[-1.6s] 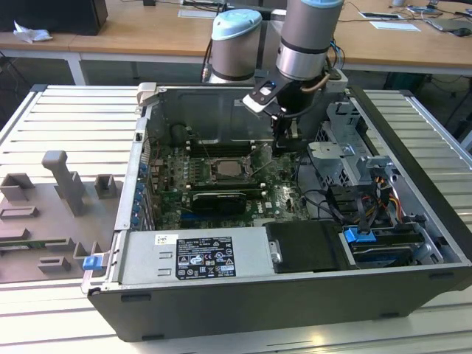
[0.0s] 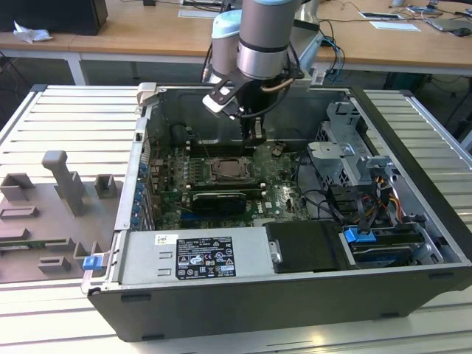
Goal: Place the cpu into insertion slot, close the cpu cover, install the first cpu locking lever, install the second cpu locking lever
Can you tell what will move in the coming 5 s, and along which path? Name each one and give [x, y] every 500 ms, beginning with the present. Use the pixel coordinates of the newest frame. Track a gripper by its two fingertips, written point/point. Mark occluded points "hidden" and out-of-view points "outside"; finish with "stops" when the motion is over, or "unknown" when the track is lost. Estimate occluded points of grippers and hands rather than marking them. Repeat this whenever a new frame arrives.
gripper: [248, 156]/[248, 156] [239, 159]/[239, 159] [236, 161]/[236, 161] [236, 161]/[236, 161] [235, 161]/[235, 161] [235, 153]/[235, 152] stops

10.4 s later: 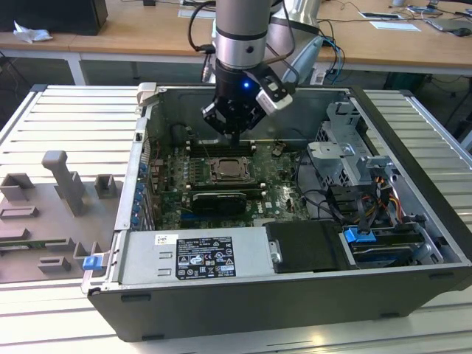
gripper: [235, 149]/[234, 149] [234, 149]/[234, 149] [232, 149]/[232, 149] [225, 149]/[225, 149] [224, 149]/[224, 149] [224, 150]/[224, 150] [218, 150]/[217, 150] [210, 150]/[209, 150] [198, 150]/[198, 150] [194, 148]/[194, 148] [193, 144]/[193, 144]

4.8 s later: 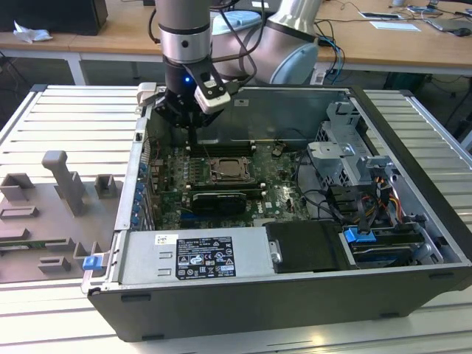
metal CPU locking lever: [206, 150] [206, 150] [206, 150] [209, 150] [211, 149] [218, 150] [225, 152] stops
gripper: [193, 145]/[193, 145] [194, 143]/[193, 143] [196, 143]/[195, 143] [200, 143]/[199, 143] [206, 143]/[206, 144] [212, 144]/[212, 144] [218, 144]/[218, 144] [220, 144]/[220, 144] [220, 144]/[220, 144] [222, 144]/[221, 144] [225, 147]/[225, 147]

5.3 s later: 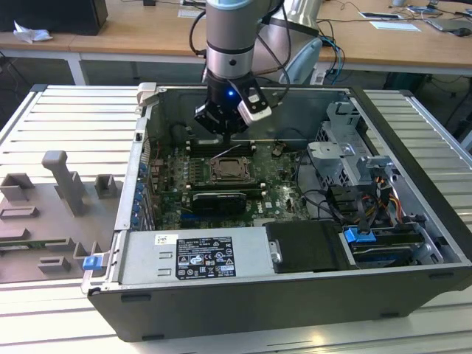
gripper: [227, 148]/[226, 148] [227, 149]/[227, 149] [229, 149]/[229, 149] [231, 149]/[230, 149] [233, 150]/[233, 150] [234, 152]/[234, 152] [235, 153]/[235, 153] stops

